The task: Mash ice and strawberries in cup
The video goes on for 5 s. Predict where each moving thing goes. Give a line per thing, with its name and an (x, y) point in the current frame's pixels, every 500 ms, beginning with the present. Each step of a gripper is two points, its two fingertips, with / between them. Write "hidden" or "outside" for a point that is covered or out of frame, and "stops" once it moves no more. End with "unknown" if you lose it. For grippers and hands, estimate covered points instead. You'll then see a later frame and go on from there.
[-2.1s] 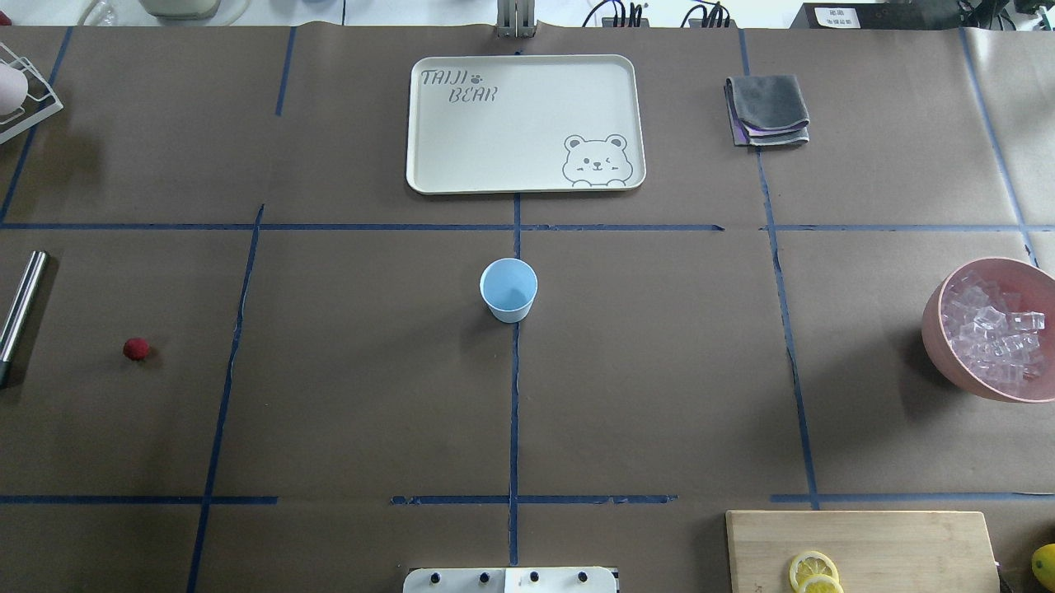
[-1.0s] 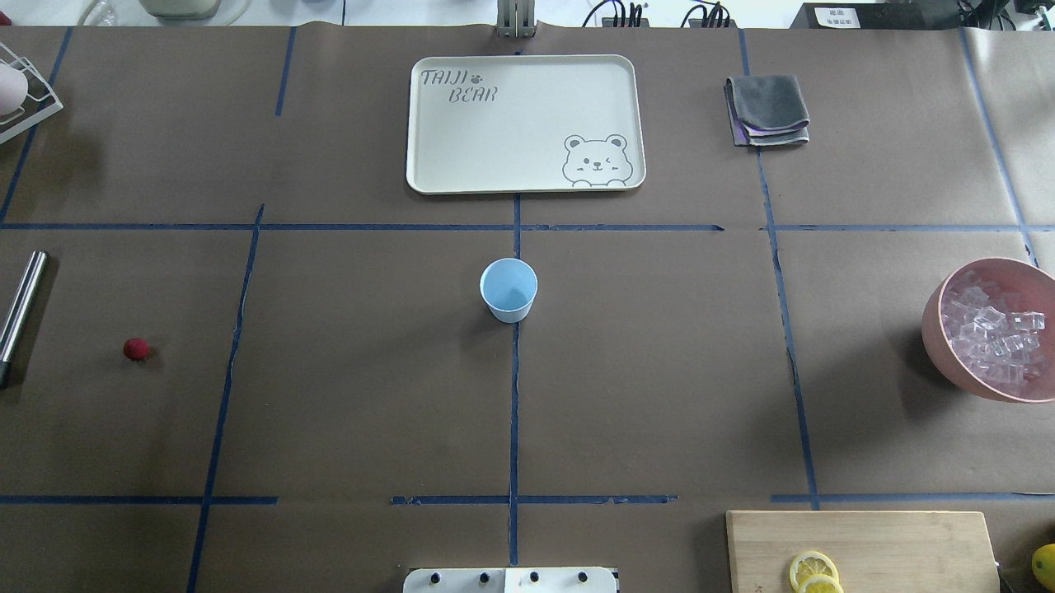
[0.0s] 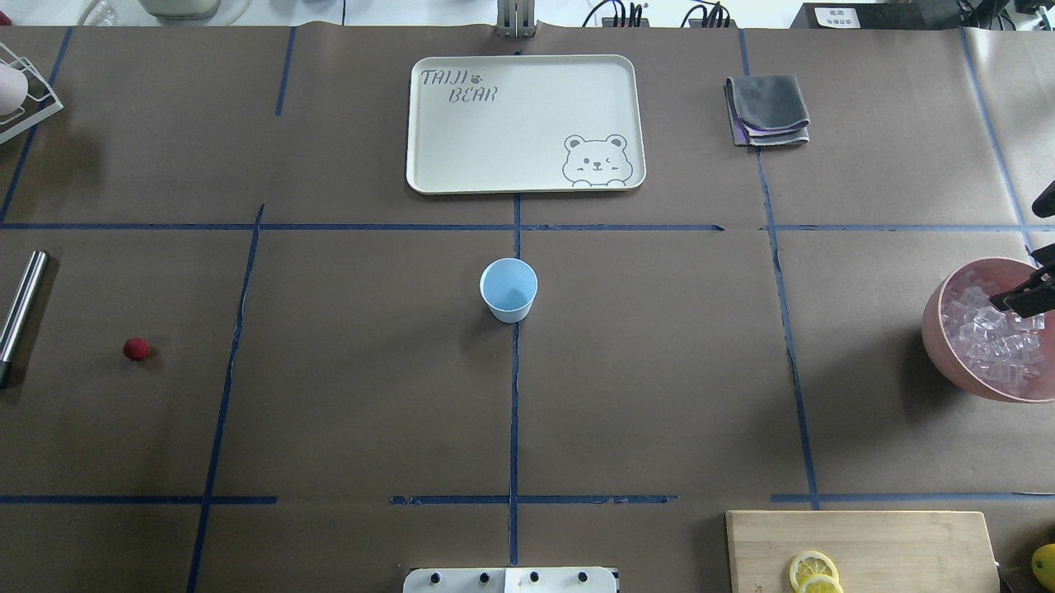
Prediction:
clear ice cube: (984, 321) (984, 321) (984, 321) (986, 319) (977, 304) (920, 260) (812, 248) (650, 270) (555, 280) (523, 288) (512, 288)
robot's right gripper: (993, 304)/(1031, 262) (972, 322)/(1003, 282) (972, 329)/(1001, 292) (976, 321)/(987, 306) (970, 300)/(979, 288) (941, 251)/(955, 243) (805, 235)/(821, 230) (641, 270)/(658, 267) (528, 282)/(546, 280) (509, 282)/(526, 280) (499, 277)/(515, 276)

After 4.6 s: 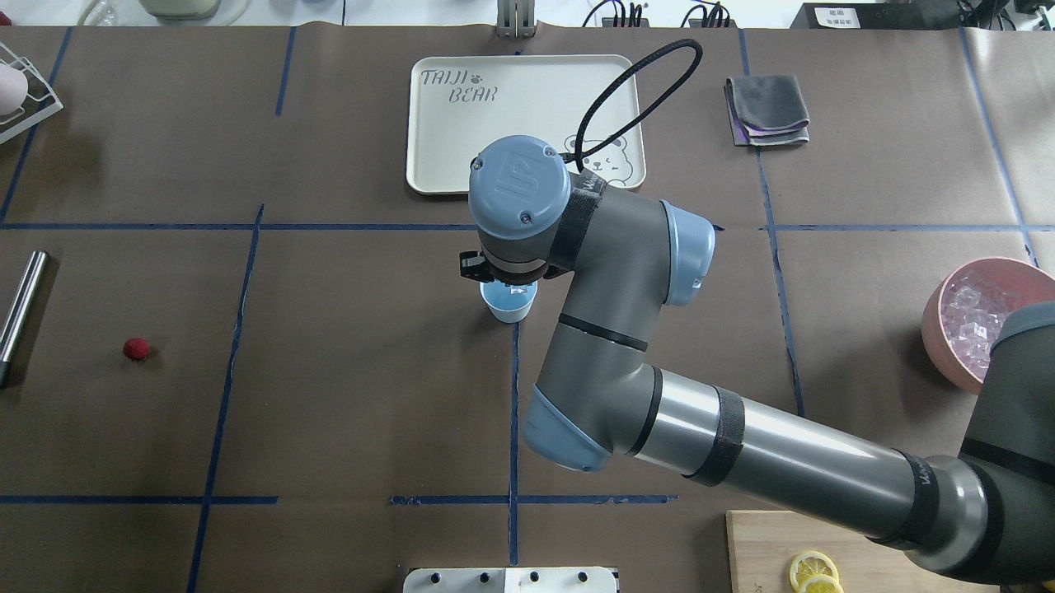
robot's right gripper: (508, 280)/(525, 279) (497, 277)/(513, 276) (482, 281)/(523, 277) (482, 268)/(547, 262) (617, 244)/(682, 231) (822, 260)/(883, 234) (949, 312)/(1002, 285) (975, 337)/(1024, 312) (989, 349)/(1035, 327) (990, 350)/(1034, 330) (998, 351)/(1017, 342)

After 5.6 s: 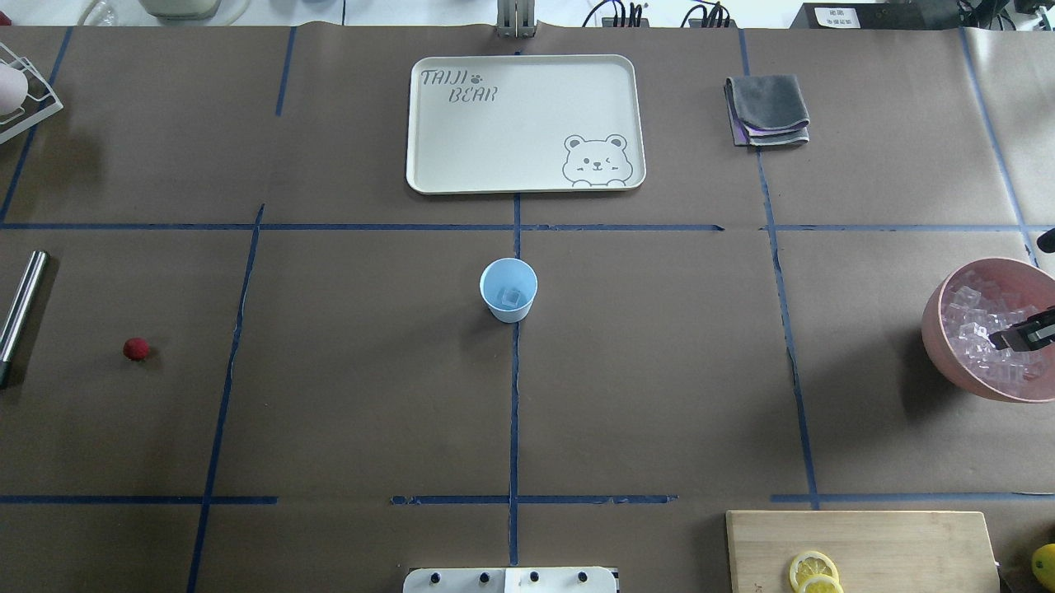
clear ice cube: (999, 348) (929, 265) (808, 213) (667, 212) (549, 236) (494, 263) (501, 279) (506, 290) stops
robot's right gripper: (992, 342)/(1005, 335) (926, 259)/(941, 253) (784, 214)/(800, 209) (639, 215)/(657, 213) (539, 237)/(557, 236) (483, 264)/(502, 264) (494, 279)/(512, 278) (491, 289)/(517, 287) (472, 281)/(539, 275) (546, 230)/(613, 224) (665, 213)/(731, 201)

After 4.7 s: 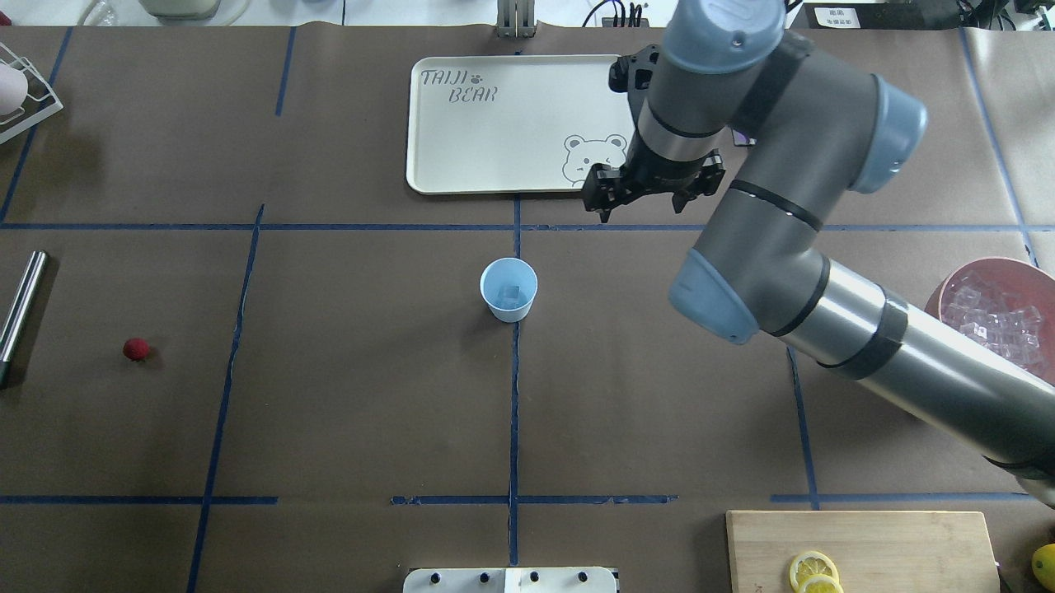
robot's right gripper: (606, 217)/(672, 208) (731, 218)/(796, 201) (888, 251)/(946, 225) (984, 314)/(1037, 287) (1004, 335)/outside (990, 347)/(1045, 338) (995, 365)/(1047, 358) (990, 375)/(1038, 367) (988, 380)/(1033, 372) (994, 382)/(1024, 376) (999, 378)/(1014, 375)

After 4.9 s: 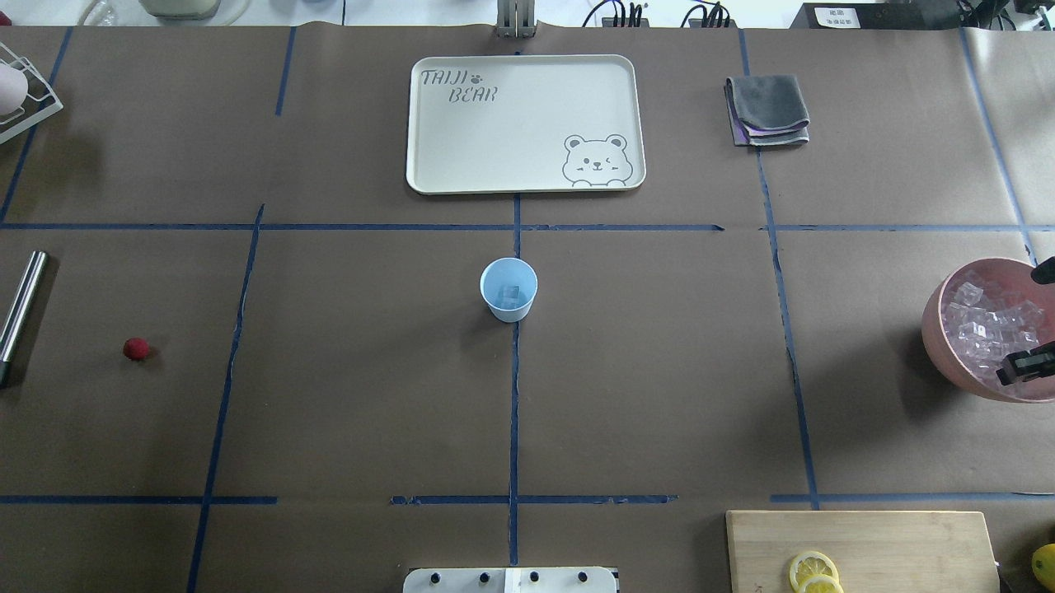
clear ice cube: (1010, 385) (1010, 381) (986, 354) (907, 276) (814, 231) (697, 241) (580, 251) (497, 262) (501, 274) (509, 285) (509, 285)
robot's right gripper: (999, 379)/(1014, 376) (1002, 374)/(1017, 371) (973, 337)/(988, 333) (911, 264)/(927, 261) (800, 206)/(819, 203) (646, 205)/(665, 204) (513, 228)/(531, 228) (489, 263)/(506, 263) (489, 269)/(509, 269) (469, 261)/(533, 262) (539, 188)/(607, 187)

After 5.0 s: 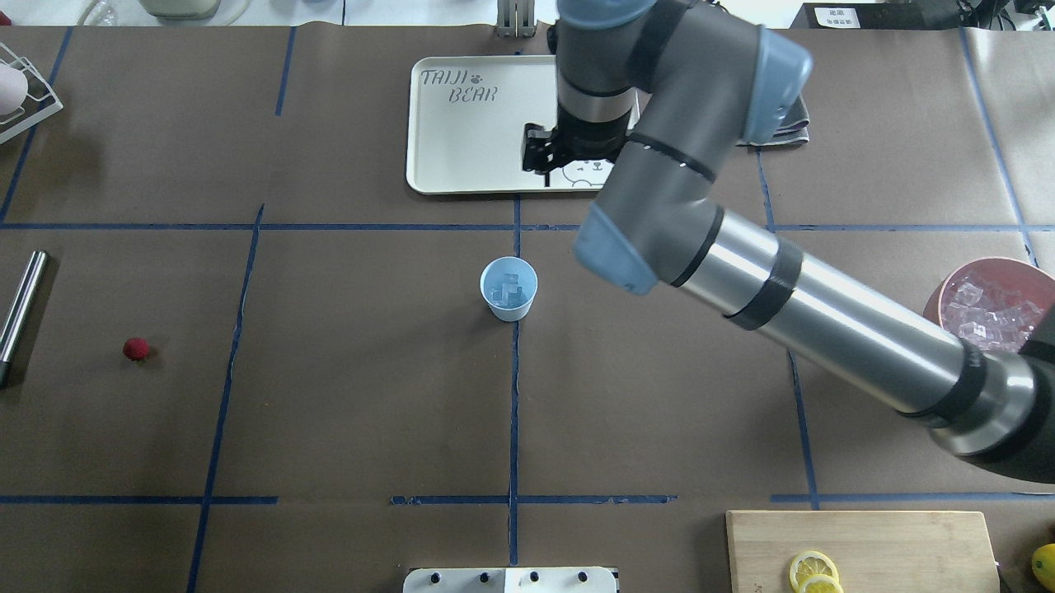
red strawberry: (137, 349) (137, 349) (137, 349) (137, 349) (137, 349) (137, 349) (137, 349) (137, 349) (137, 348) (147, 339) (177, 313)
robot's left gripper: outside outside outside outside outside (26, 264)/(86, 273) (82, 313)/(141, 323) (105, 336)/(160, 347) (125, 344)/(149, 349) (139, 333)/(156, 336) (188, 293)/(207, 296)
robot's right gripper: (548, 185)/(616, 183) (756, 135)/(821, 122) (970, 143)/(1030, 121) outside outside outside outside outside outside stops

